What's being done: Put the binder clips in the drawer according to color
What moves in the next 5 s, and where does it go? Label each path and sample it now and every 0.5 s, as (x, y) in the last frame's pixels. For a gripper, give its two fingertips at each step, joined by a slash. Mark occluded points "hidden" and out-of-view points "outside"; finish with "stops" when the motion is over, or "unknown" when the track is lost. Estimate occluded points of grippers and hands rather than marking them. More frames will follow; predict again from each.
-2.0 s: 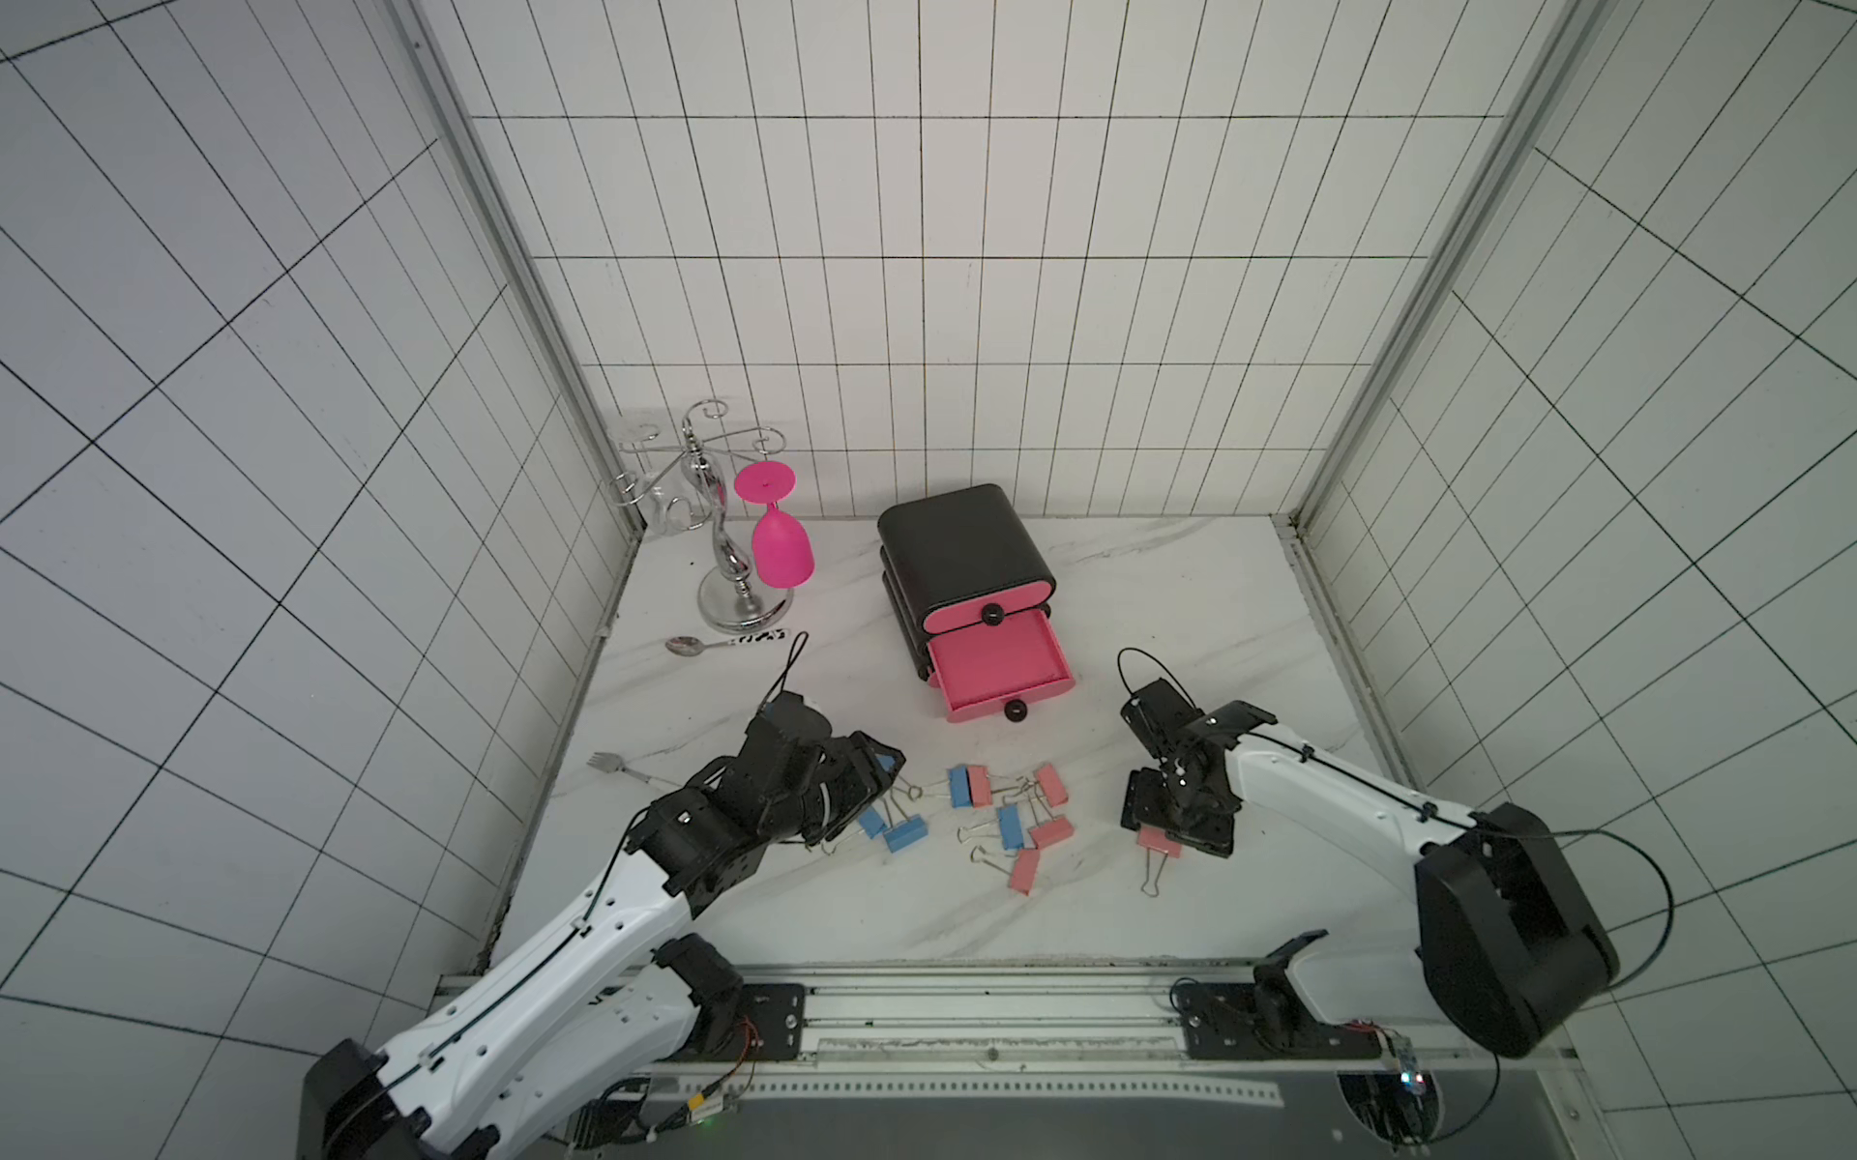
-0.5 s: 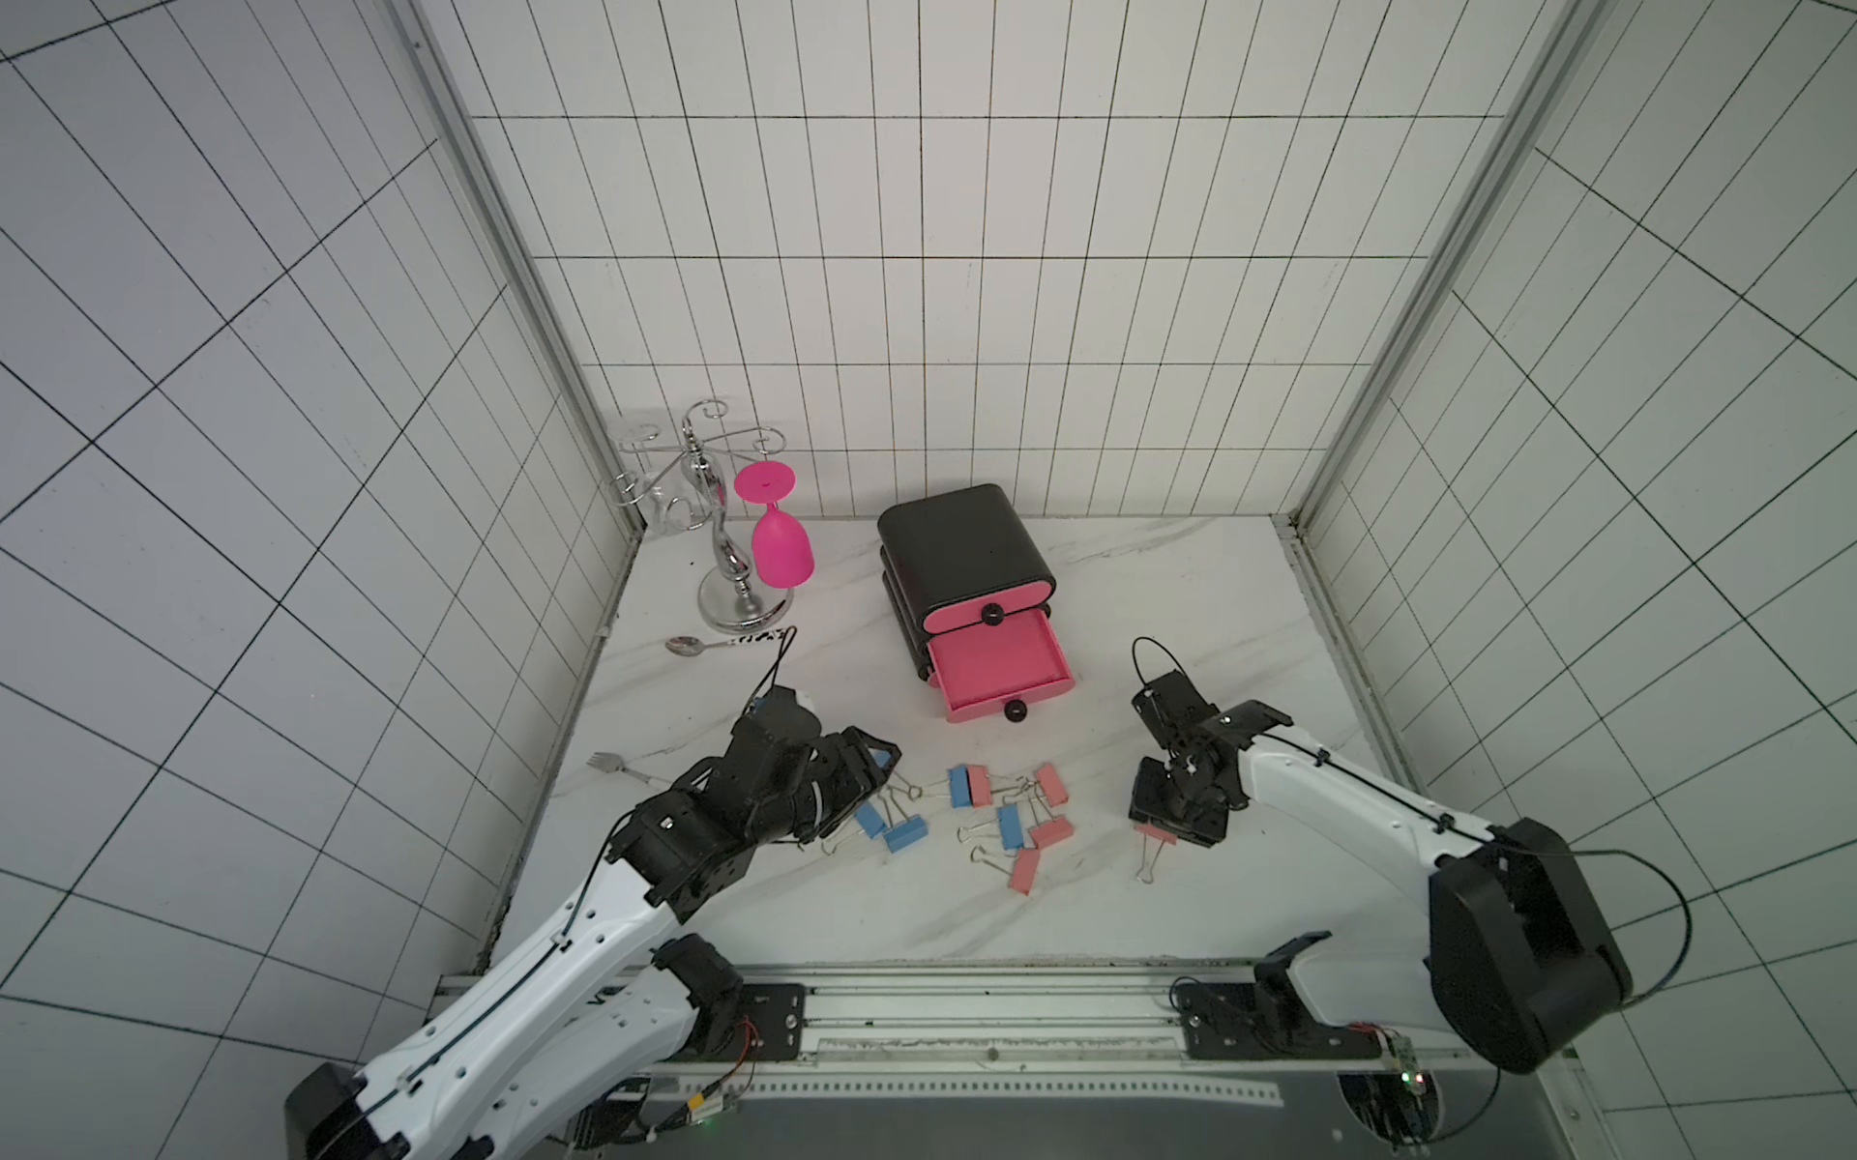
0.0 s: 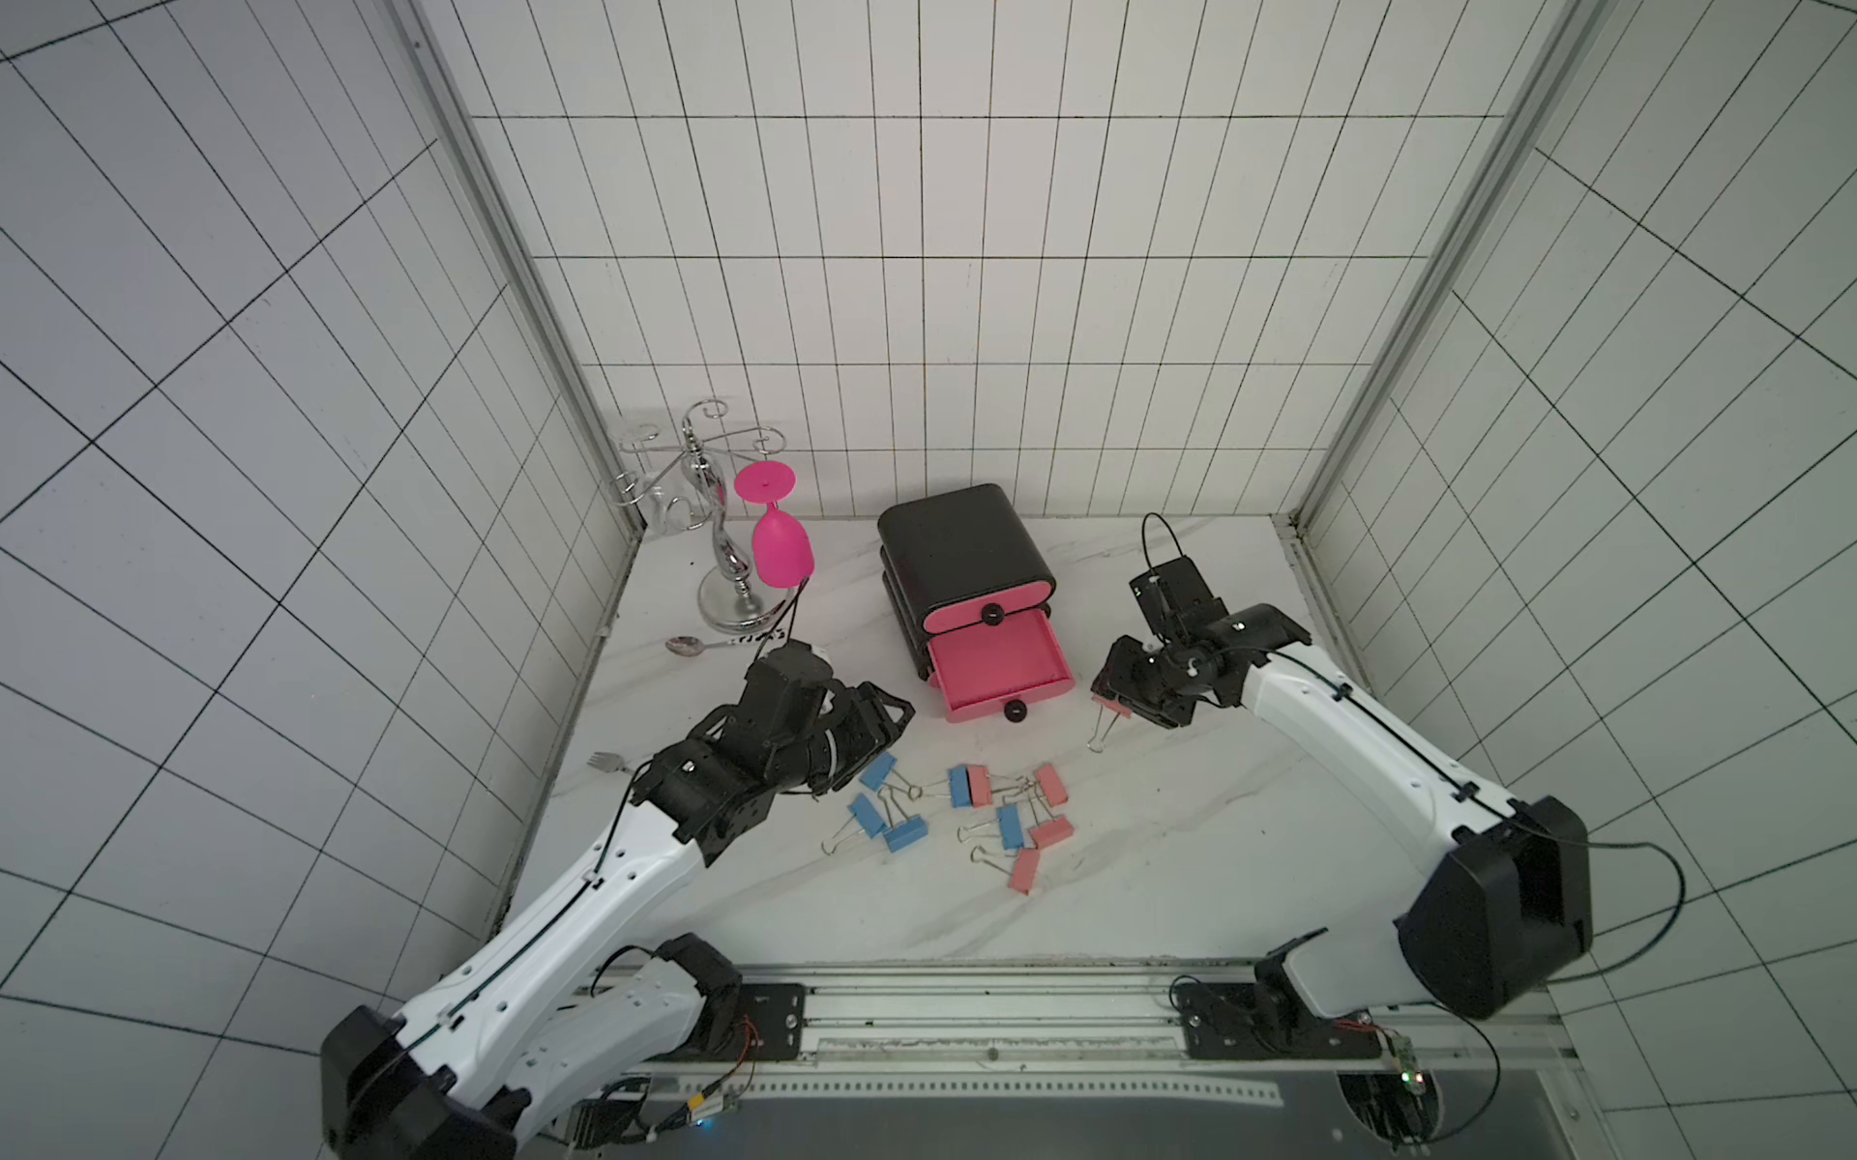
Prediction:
pink binder clip: (1111, 713) (1065, 643) (1026, 652) (1016, 665) stops
robot's left gripper: (876, 740)/(910, 709) (877, 698)/(909, 667) (876, 681)/(906, 649) (870, 687)/(901, 656) (874, 800)/(912, 774) (879, 787)/(915, 759) (865, 791)/(898, 760) stops
robot's right gripper: (1097, 688)/(1131, 706) (1042, 617)/(1070, 638) (1024, 604)/(1055, 633) (1038, 609)/(1076, 634) (1065, 777)/(1111, 784) (1027, 866)/(1073, 863) (994, 870)/(1041, 858) (989, 863)/(1035, 847) (995, 910)/(1039, 885) stops

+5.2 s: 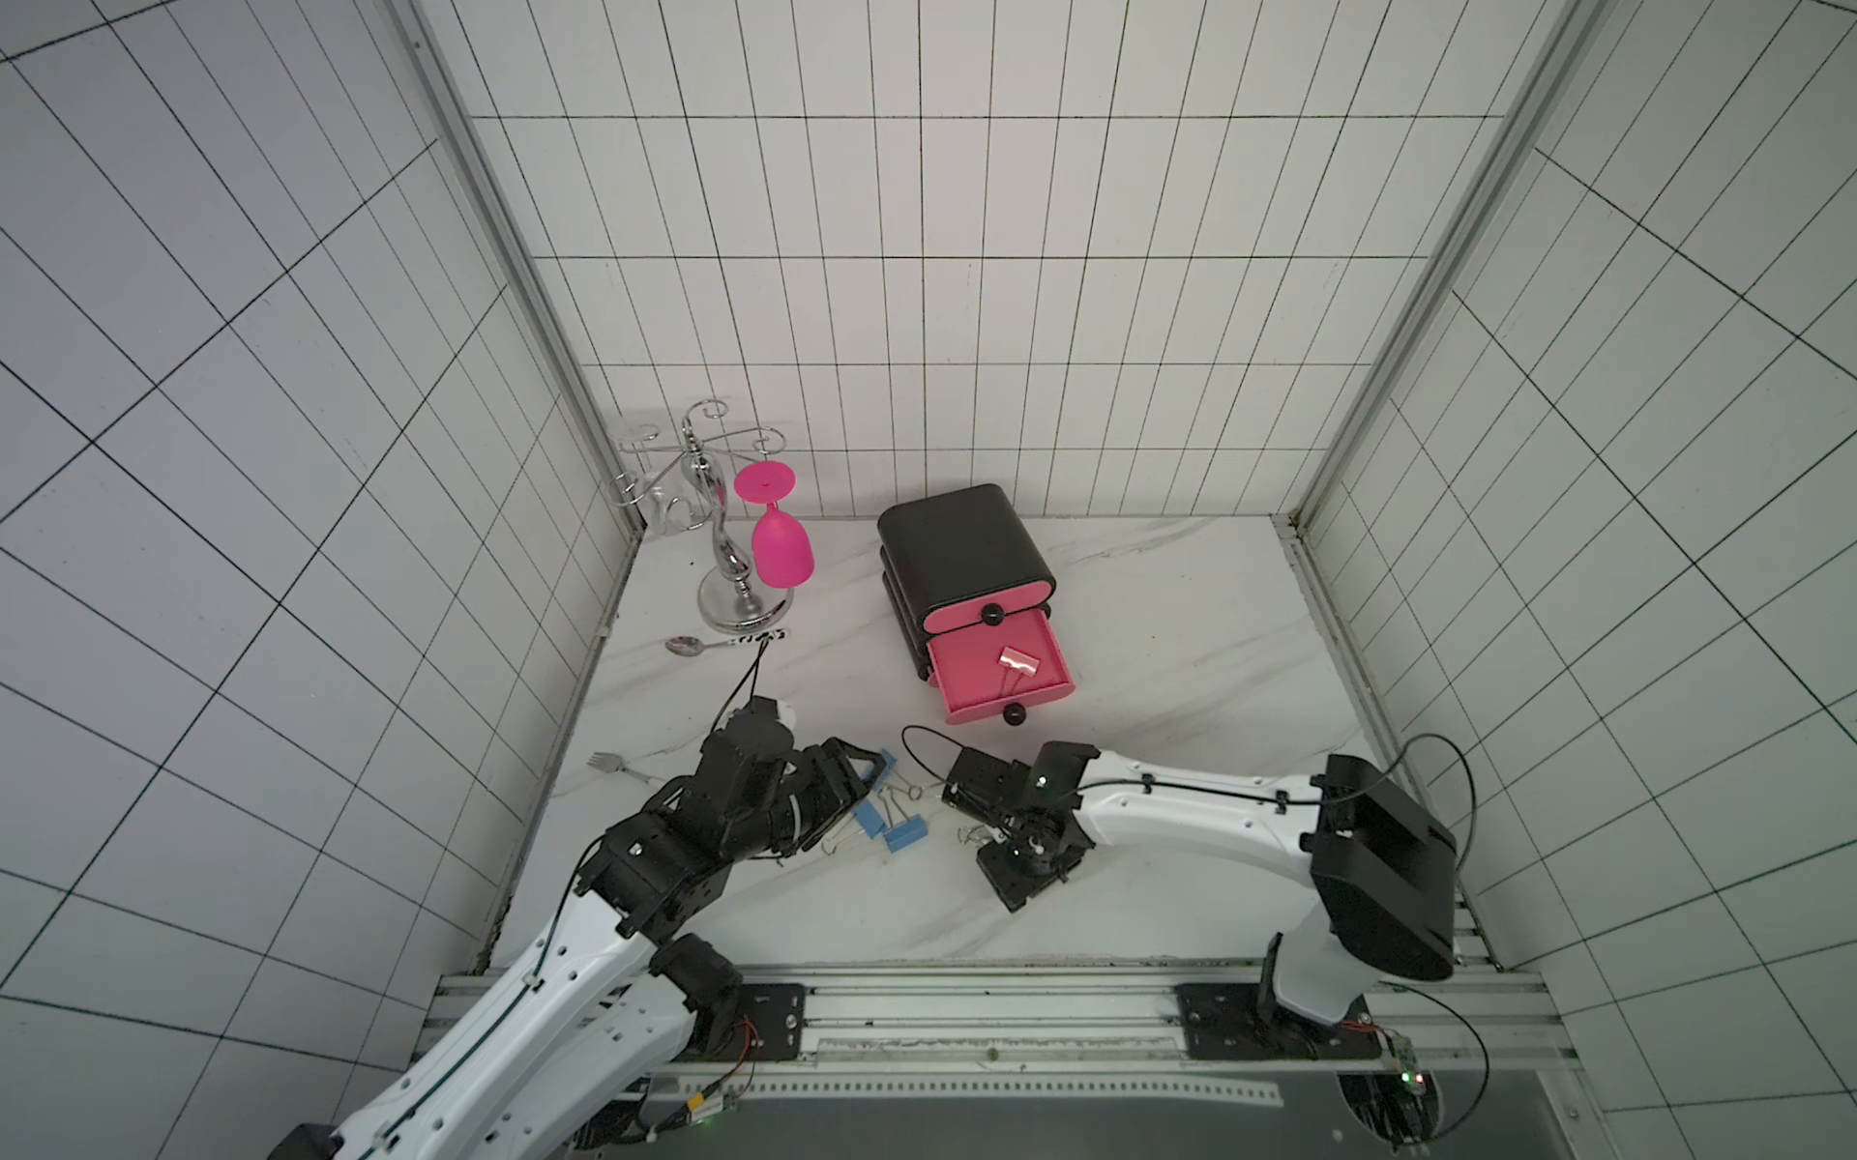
robot's left gripper: (849, 793)/(882, 761) (859, 745)/(892, 712) (886, 718)/(916, 684) (871, 708)/(898, 674) (869, 712)/(896, 678) (864, 713)/(892, 679) (855, 739)/(882, 705) (852, 747)/(880, 712) stops
robot's right gripper: (1003, 895)/(1036, 872) (1029, 813)/(1065, 800) (991, 716)/(1026, 706) (974, 688)/(1008, 679) (967, 684)/(1013, 672) (1030, 725)/(1068, 716) (1058, 795)/(1088, 792) (1026, 808)/(1072, 801) (1025, 817)/(1072, 808) (1016, 822)/(1064, 813) (1023, 826)/(1061, 819)

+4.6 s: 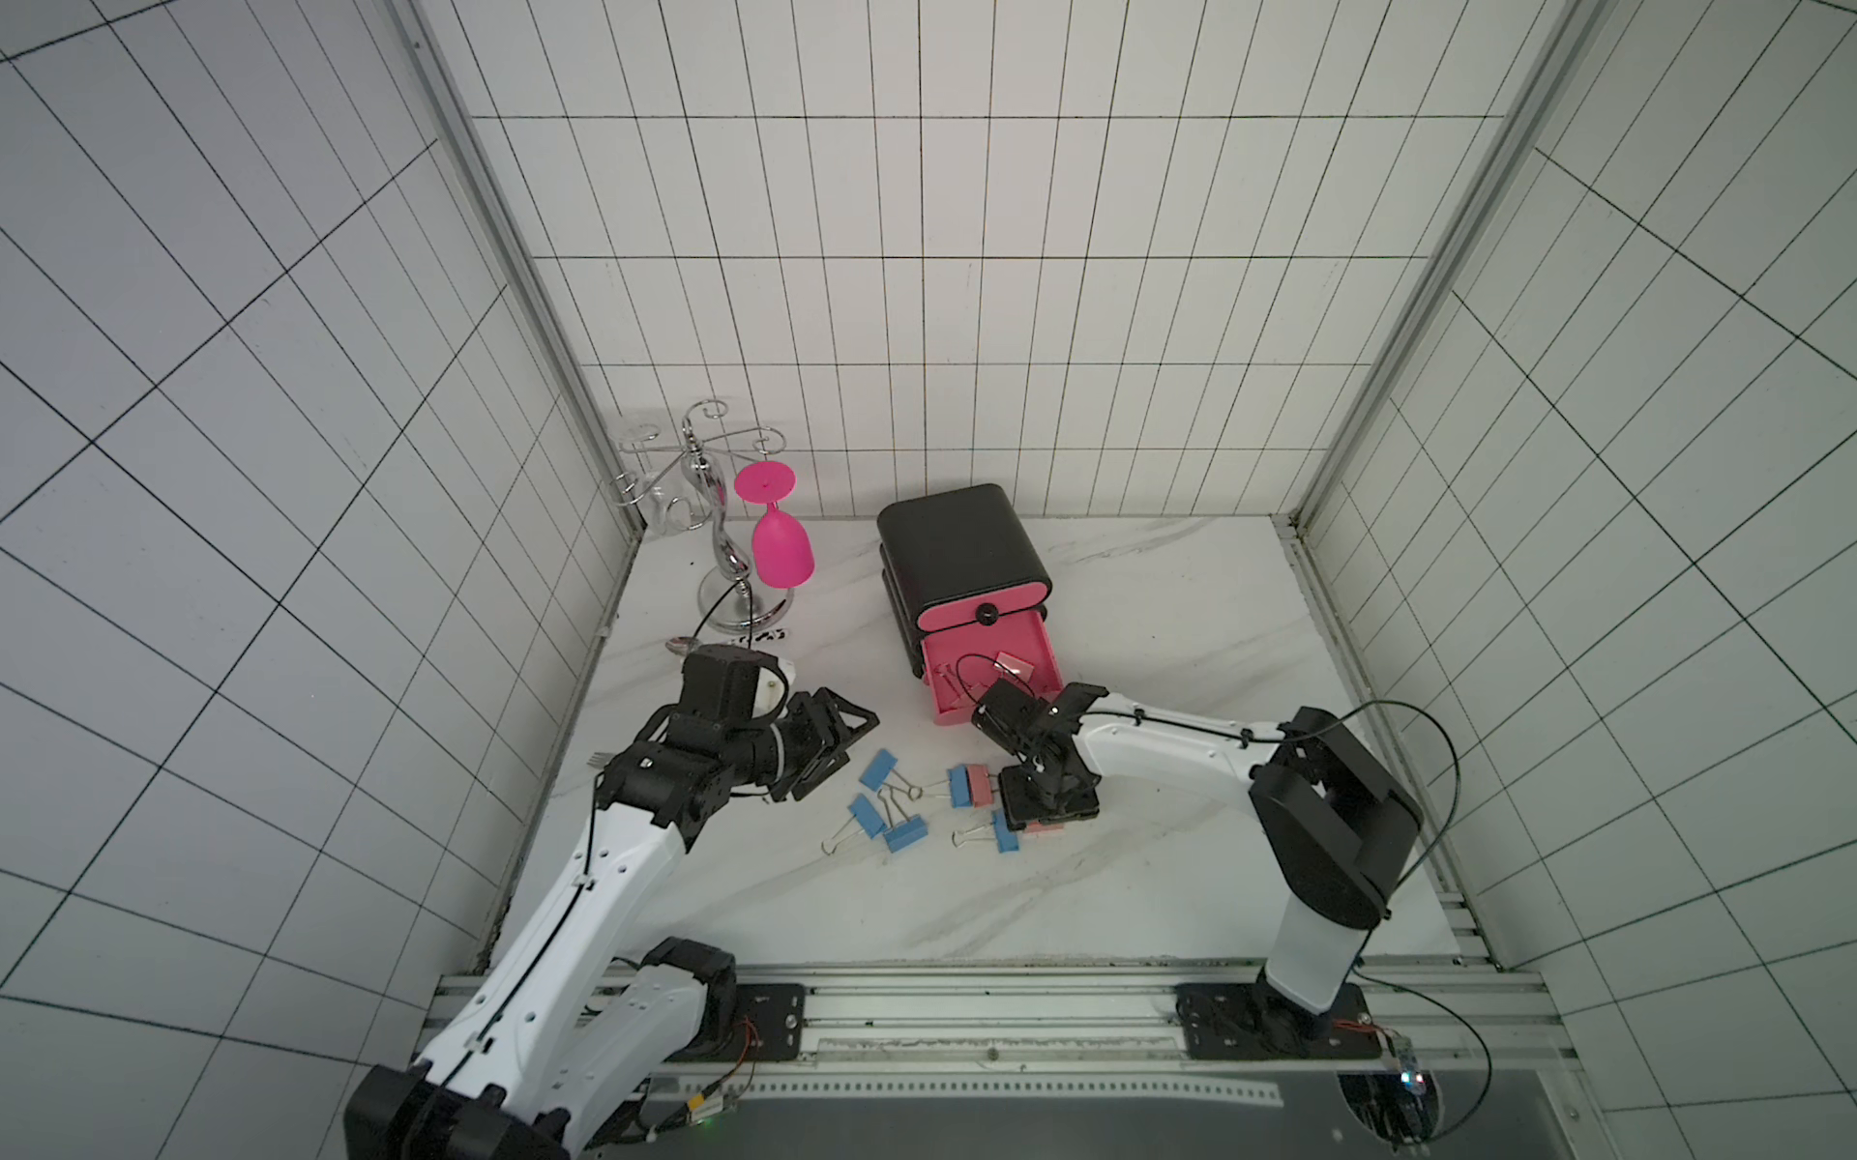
pink binder clip: (1042, 815) hidden hidden hidden hidden (989, 681) (988, 685) (986, 689) (984, 693) (987, 701) (990, 710)
robot's left gripper: (847, 754)/(876, 720) (847, 754)/(876, 720) (849, 750)/(877, 715) (886, 739)/(917, 707) (889, 725)/(919, 693) (867, 713)/(895, 679) stops
robot's right gripper: (1016, 822)/(1063, 813) (1025, 826)/(1062, 820) (1048, 818)/(1087, 813) (1057, 764)/(1097, 760) (992, 696)/(1029, 689) (966, 677)/(1009, 667) (1001, 690)/(1045, 681) (1070, 775)/(1100, 774) (1050, 776)/(1069, 777) (1052, 781)/(1071, 783) (1052, 767)/(1079, 769)

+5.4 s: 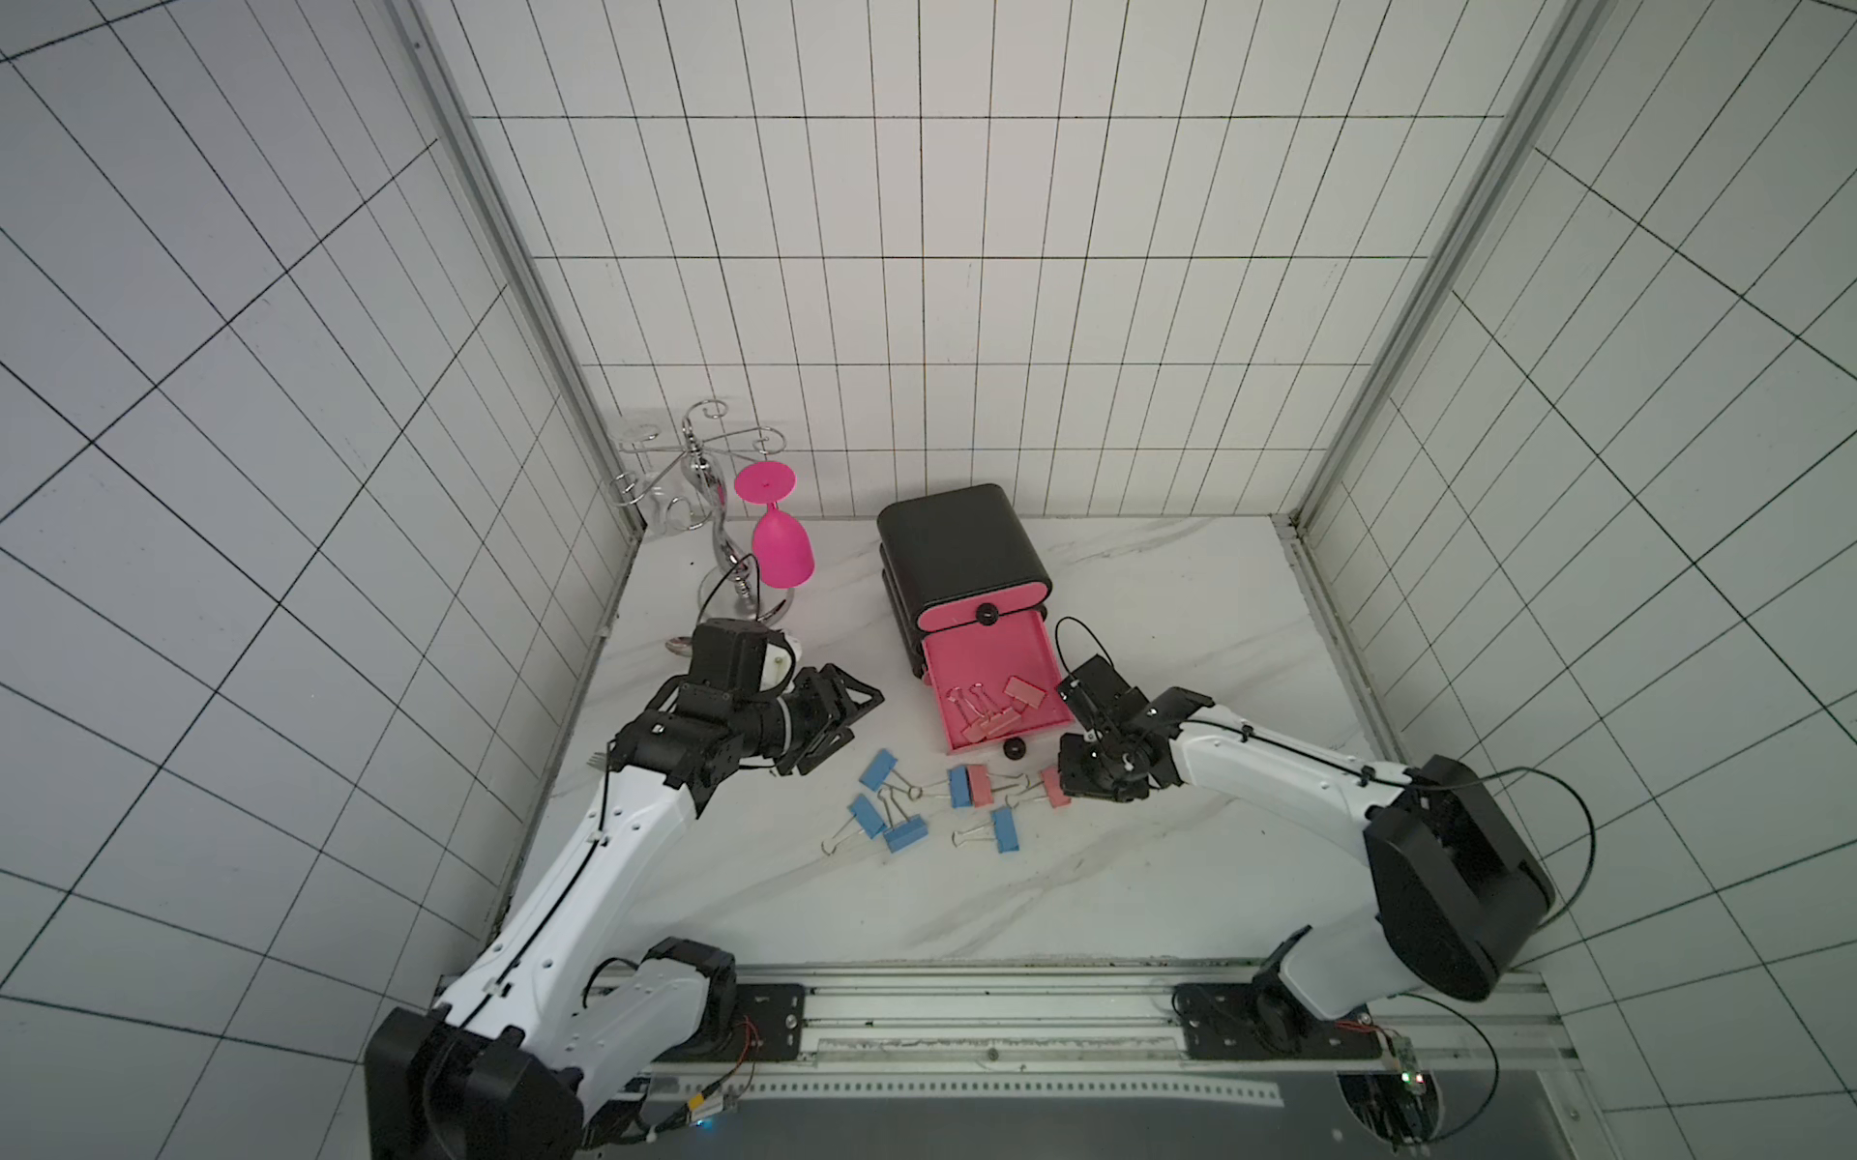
pink binder clip: (1048, 786) (1048, 786) (1053, 797) (1058, 809) (1063, 818) (1068, 821) (1067, 821) (1063, 825) (1059, 826) (1059, 826) hidden
robot's left gripper: (852, 730)/(881, 696) (848, 739)/(878, 705) (848, 740)/(877, 706) (859, 747)/(891, 714) (856, 753)/(887, 720) (855, 755)/(886, 722) stops
robot's right gripper: (1065, 779)/(1091, 783) (1059, 783)/(1077, 786) (1092, 808)/(1100, 811) (1088, 844)/(1108, 852) (1053, 841)/(1090, 849) (1082, 823)/(1135, 829) (1050, 806)/(1096, 807) (1043, 832)/(1087, 828) (1048, 848)/(1098, 835) (1054, 851)/(1103, 832) (1046, 842)/(1085, 825)

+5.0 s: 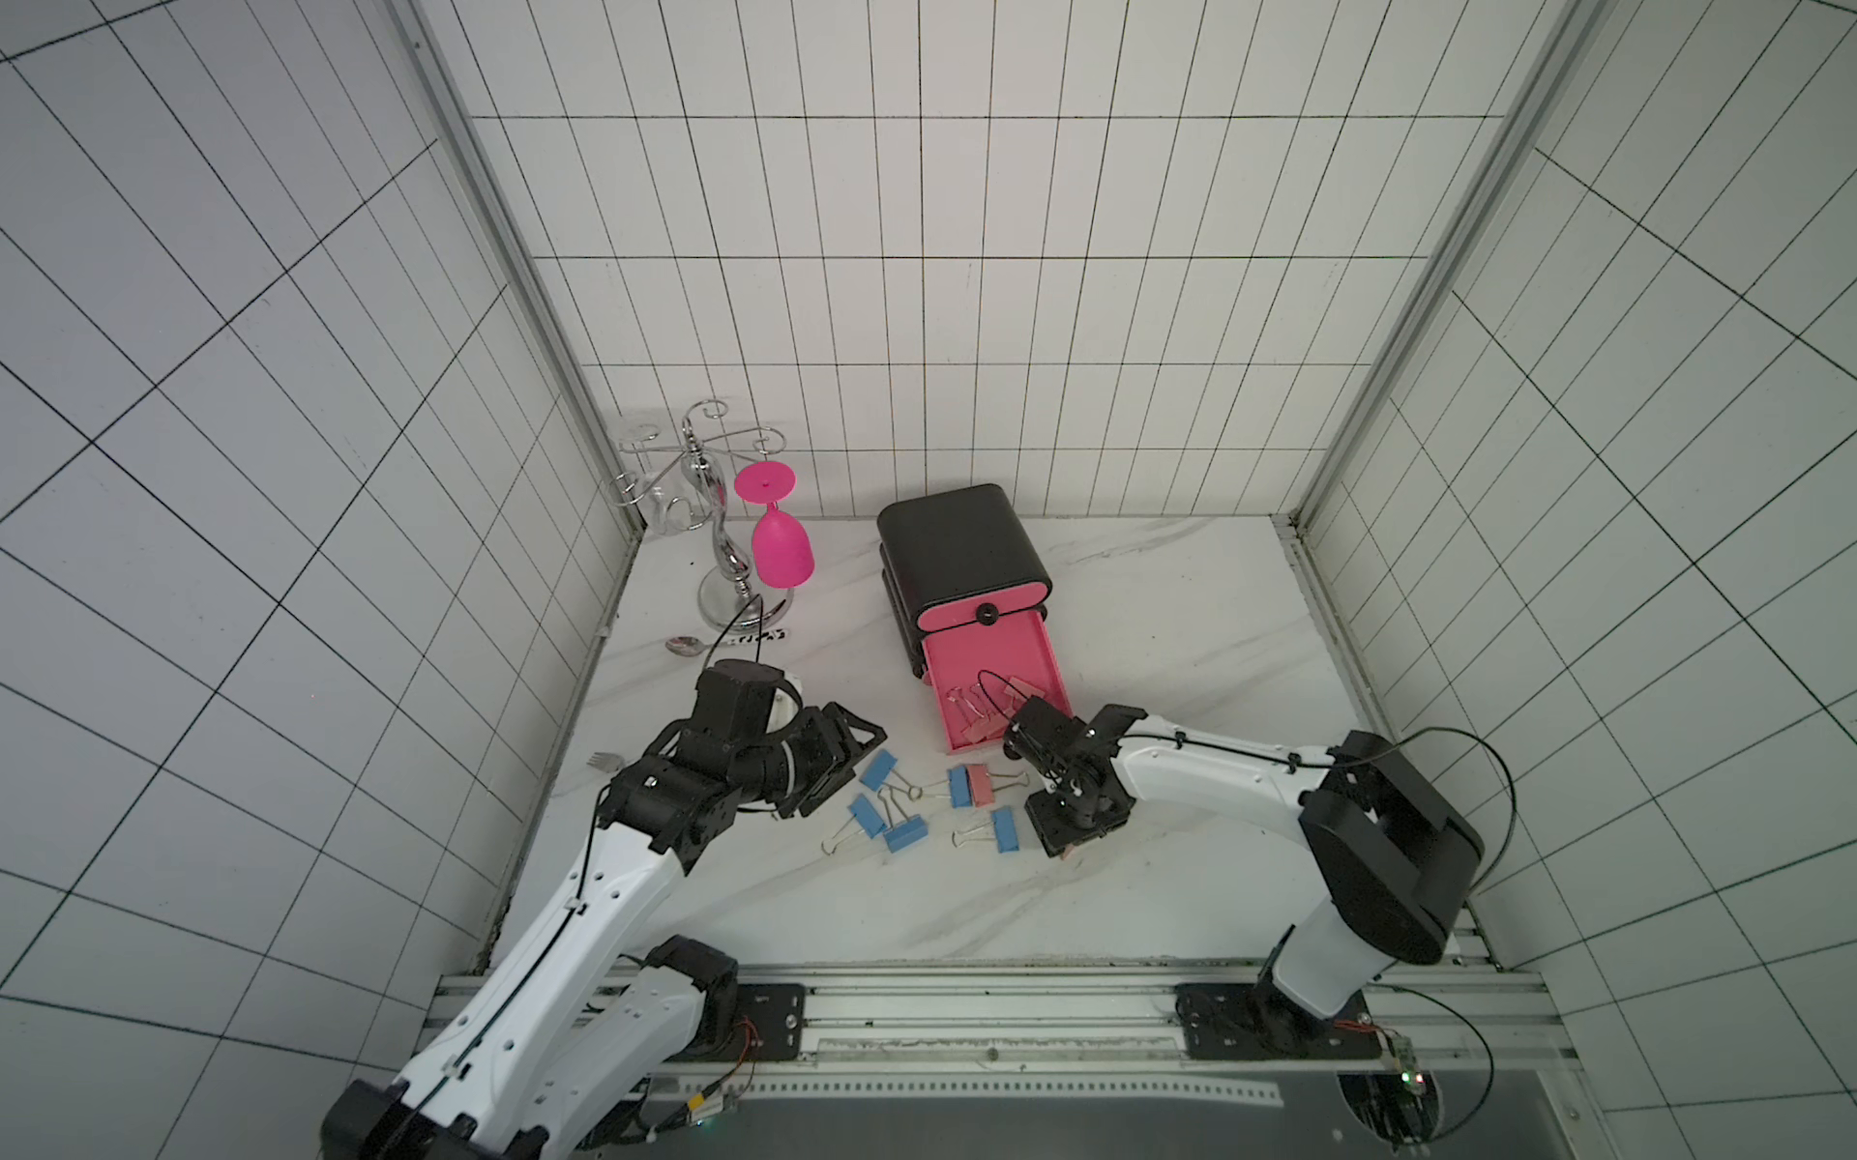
robot's left gripper: (853, 769)/(884, 734) (856, 766)/(886, 732) (857, 761)/(886, 727) (859, 754)/(889, 720) (865, 727)/(893, 692) (851, 722)/(878, 686) (849, 730)/(876, 694) (844, 742)/(870, 706) stops
robot's right gripper: (1046, 842)/(1085, 825) (1045, 857)/(1089, 837) (1052, 868)/(1090, 849) (1063, 852)/(1099, 838) (1054, 754)/(1093, 747) (980, 705)/(1015, 696) (969, 693)/(1018, 683) (1056, 774)/(1057, 774) (1033, 774)/(1034, 774) stops

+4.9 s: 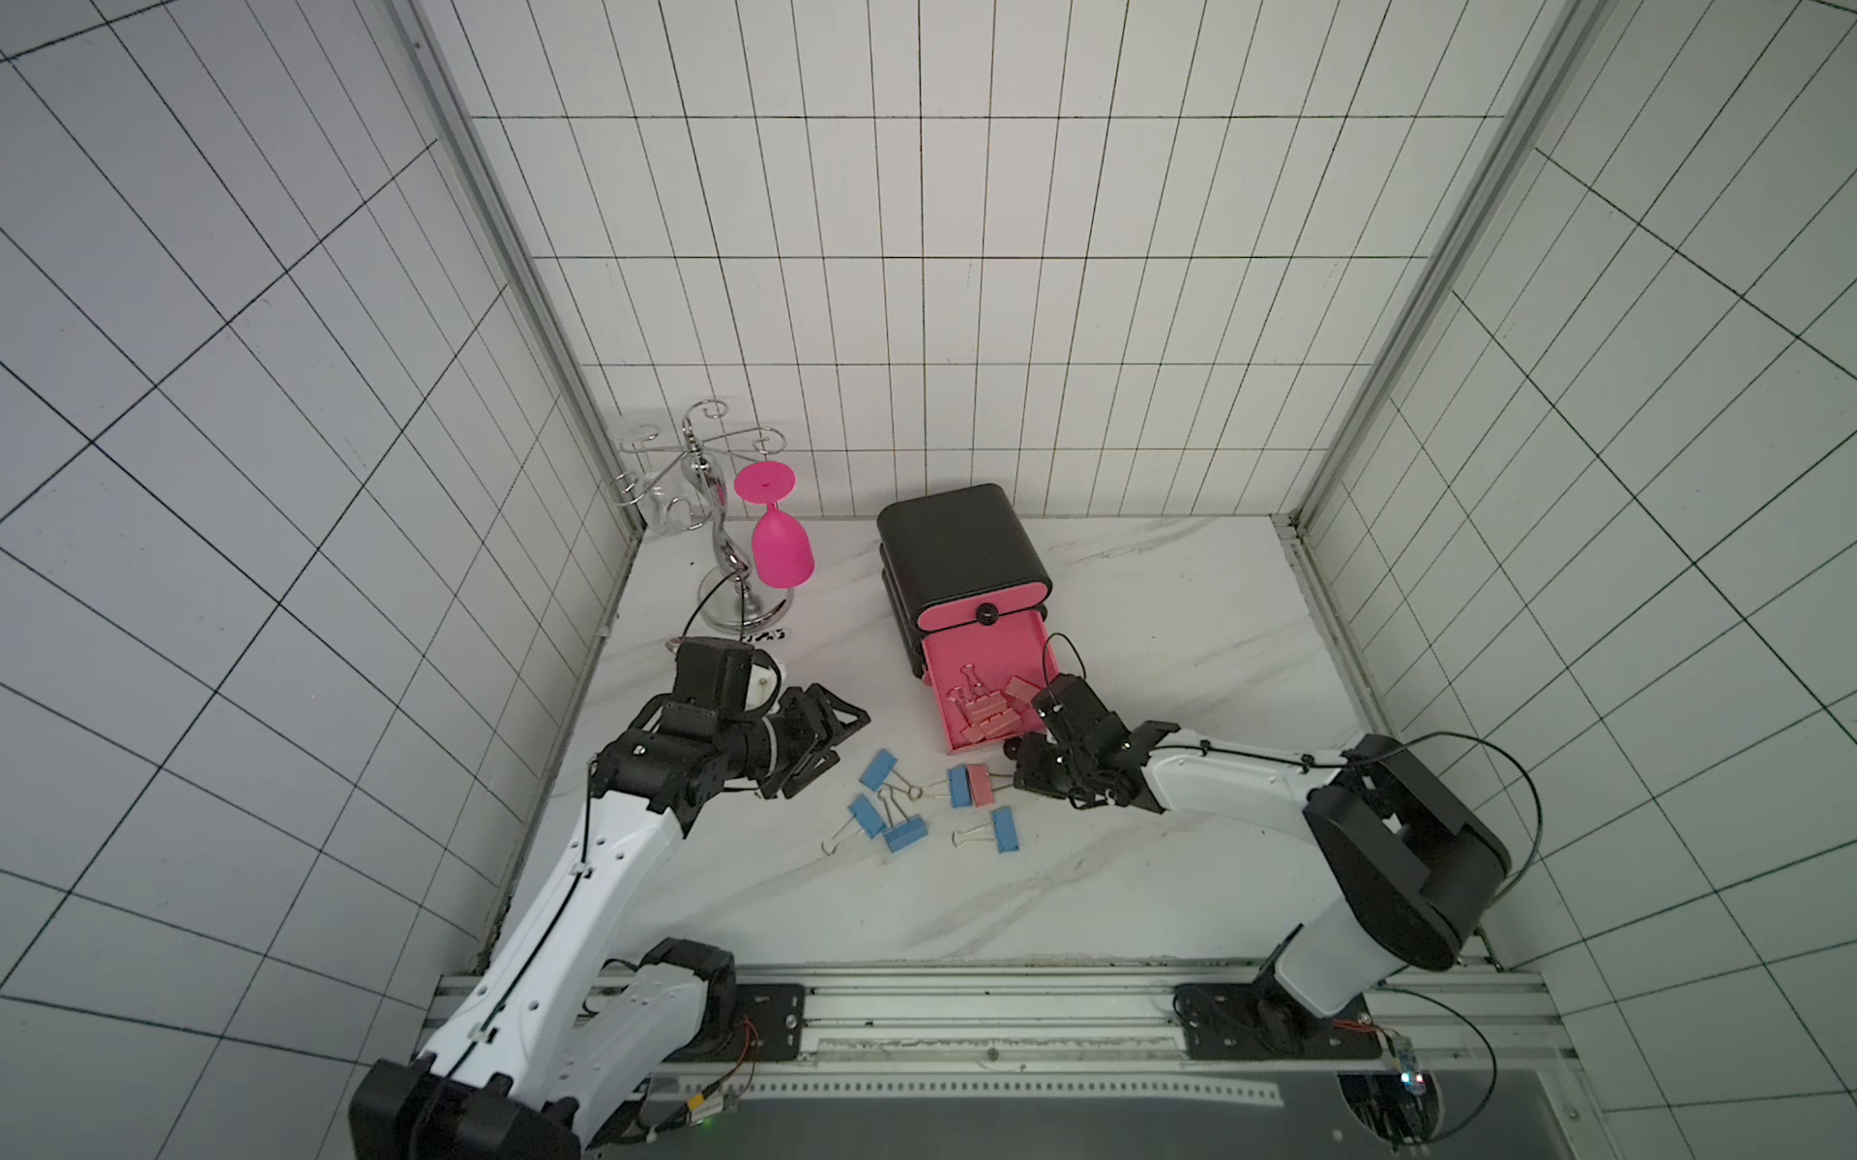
pink binder clip: (989, 783) (995, 783) (1027, 806) (1056, 821) stops
robot's right gripper: (1020, 770)/(1021, 770) (1029, 776)/(1030, 777) (1063, 805)/(1064, 805) (1105, 839)/(1106, 840) (1108, 820)/(1109, 820) (1090, 807)/(1091, 807) (1089, 836)/(1090, 837) (1088, 857)/(1097, 859) (1047, 829)/(1100, 823) (1035, 831)/(1088, 814) (1028, 834)/(1072, 817)

